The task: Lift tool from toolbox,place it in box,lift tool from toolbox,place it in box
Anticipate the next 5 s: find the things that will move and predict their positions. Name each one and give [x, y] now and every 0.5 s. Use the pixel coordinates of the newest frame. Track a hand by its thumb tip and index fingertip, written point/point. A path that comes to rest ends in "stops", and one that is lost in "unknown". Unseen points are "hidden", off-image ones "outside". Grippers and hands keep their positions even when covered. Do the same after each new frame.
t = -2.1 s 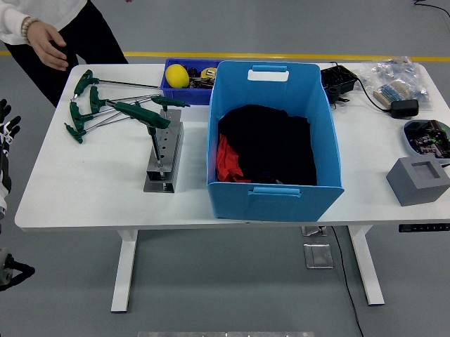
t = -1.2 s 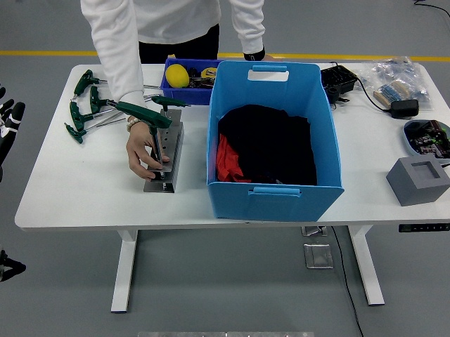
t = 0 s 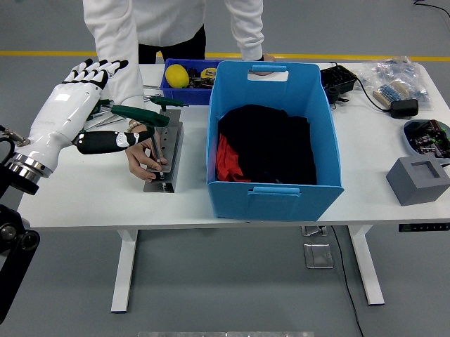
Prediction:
white and black robot hand: [153, 133]/[127, 62] [168, 152]/[157, 88] [173, 149]/[166, 88] [167, 147]/[165, 107] [165, 147]/[157, 113] [162, 146]/[150, 120] [161, 145]/[149, 128] [161, 143]/[150, 132] [162, 140]/[149, 132] [162, 136]/[150, 130] [162, 130]/[151, 125]
human hand on the left: [167, 162]/[161, 170] [167, 162]/[162, 170] [167, 162]/[162, 170] [167, 162]/[162, 170] [167, 162]/[162, 170] [167, 162]/[161, 170] [167, 162]/[161, 170] [167, 162]/[160, 170] [166, 157]/[156, 168] [163, 139]/[149, 153] [162, 112]/[151, 125]

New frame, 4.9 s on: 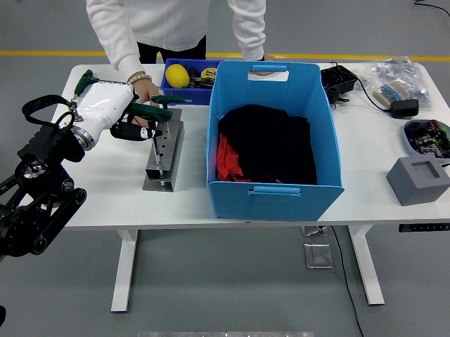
large green T-handle hex key: [149, 126] [147, 117] [142, 111] [139, 98] [145, 78] [169, 50] [221, 80] [238, 132] [258, 140] [295, 157] [285, 158]
white and black robot hand: [162, 133]/[152, 127] [158, 121]/[148, 118] [153, 115]/[141, 111] [149, 101]/[138, 97] [154, 83]/[144, 78] [177, 59]/[169, 52] [232, 86]/[221, 79] [247, 137]/[241, 128] [262, 143]/[257, 133] [271, 129]/[267, 100] [245, 103]/[241, 79]
human hand on the left: [159, 116]/[148, 128] [172, 98]/[164, 115] [175, 117]/[168, 125] [176, 112]/[169, 120] [175, 92]/[169, 97] [176, 114]/[168, 120] [173, 118]/[171, 125] stops

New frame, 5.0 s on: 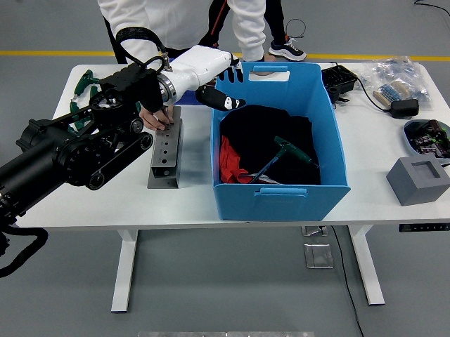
white and black robot hand: [245, 103]/[241, 79] [205, 101]/[200, 77] [189, 121]/[188, 81] [167, 94]/[150, 55] [151, 88]/[134, 75] [151, 95]/[151, 115] [143, 89]/[157, 111] [146, 86]/[163, 109] [139, 82]/[155, 106] [144, 80]/[161, 105] [140, 77]/[159, 101]
human hand on the left: [172, 120]/[169, 124] [172, 120]/[169, 124] [172, 119]/[169, 124] [165, 99]/[155, 108] [182, 85]/[175, 99] [179, 82]/[171, 96] [163, 81]/[150, 88] stops

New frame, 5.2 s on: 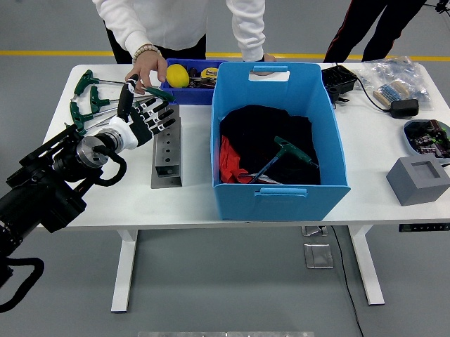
small green T-handle hex key: [162, 103] [161, 102] [162, 102] [166, 103] [168, 98] [176, 92] [182, 77] [191, 57] [234, 63] [259, 87] [266, 118]
gray metal tool stand: [167, 147] [171, 146] [171, 146] [173, 148] [174, 148] [178, 148] stops
white and black robot hand: [136, 75]/[155, 100] [138, 73]/[157, 98] [142, 75]/[161, 99] [144, 74]/[164, 98] [144, 70]/[167, 94] [150, 64]/[175, 89] [155, 48]/[181, 73] [160, 24]/[189, 50] [204, 27]/[232, 57] [247, 53]/[259, 82] [273, 81]/[263, 100]
human hand on the left: [162, 81]/[150, 90] [161, 80]/[152, 91] [156, 84]/[149, 92] [158, 88]/[150, 93] [153, 68]/[141, 74] [111, 42]/[100, 46] [93, 13]/[85, 13] [61, 4]/[56, 6] outside outside outside
human hand on the right: [253, 72]/[271, 73] [253, 72]/[271, 73] [253, 72]/[271, 73] [253, 72]/[271, 73] [253, 72]/[271, 73] [254, 71]/[272, 71] [248, 53]/[258, 56] [203, 19]/[208, 21] [128, 7]/[135, 10] outside outside

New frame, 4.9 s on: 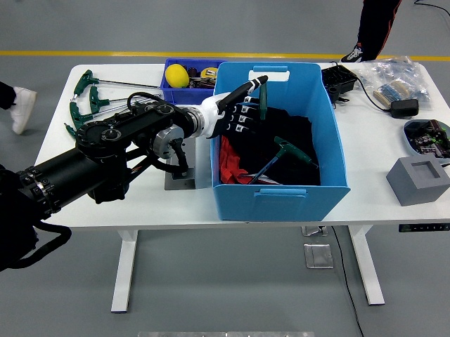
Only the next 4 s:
small green T-handle hex key: [259, 107] [293, 162] [273, 183] stops
white and black robot hand: [267, 77]/[260, 100] [295, 98]/[274, 97] [265, 78]/[249, 67] [201, 53]/[190, 41] [107, 63]/[102, 55] [50, 89]/[48, 88] [37, 103]/[37, 102] [38, 104]/[41, 101] [38, 101]/[42, 98]

